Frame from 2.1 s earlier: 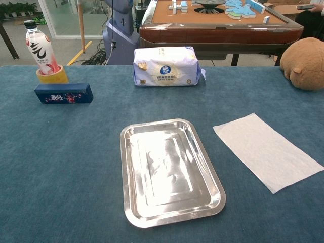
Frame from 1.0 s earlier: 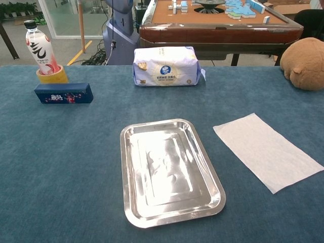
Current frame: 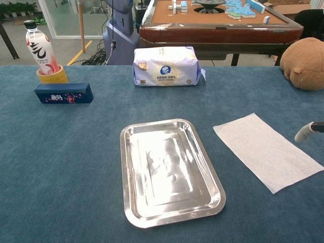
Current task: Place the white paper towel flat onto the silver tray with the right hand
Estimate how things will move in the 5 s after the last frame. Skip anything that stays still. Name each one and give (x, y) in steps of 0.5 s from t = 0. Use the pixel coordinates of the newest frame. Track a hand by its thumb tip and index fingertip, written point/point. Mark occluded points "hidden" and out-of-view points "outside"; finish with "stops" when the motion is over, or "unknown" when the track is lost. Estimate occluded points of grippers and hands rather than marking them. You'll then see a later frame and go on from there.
white paper towel: (266, 150) (266, 150) (266, 150) (266, 150) (266, 150) (266, 150) (264, 147) (262, 143) (261, 143) (261, 142) (259, 139)
right robot hand: (323, 175)/(297, 140) (317, 197)/(296, 164) (309, 196)/(290, 165) (297, 191)/(283, 167) (293, 190)/(281, 167) (288, 189)/(277, 167) (282, 182)/(273, 167) (277, 174)/(269, 166) (277, 171)/(269, 165) (278, 165)/(271, 161) (277, 150)/(272, 150)

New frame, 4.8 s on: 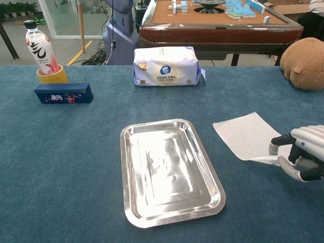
white paper towel: (260, 141) (255, 136) (239, 129) (215, 130) (197, 130) (181, 134) (171, 144) (170, 164) (170, 166) stops
right robot hand: (278, 158)/(273, 157) (271, 137)/(266, 138) (247, 116)/(244, 117) (223, 113)/(220, 114) (205, 110)/(202, 112) (191, 113)/(188, 114) (184, 127)/(180, 122) (181, 155)/(174, 127) (182, 149)/(171, 113) (201, 137)/(192, 104) (259, 130)/(258, 108)

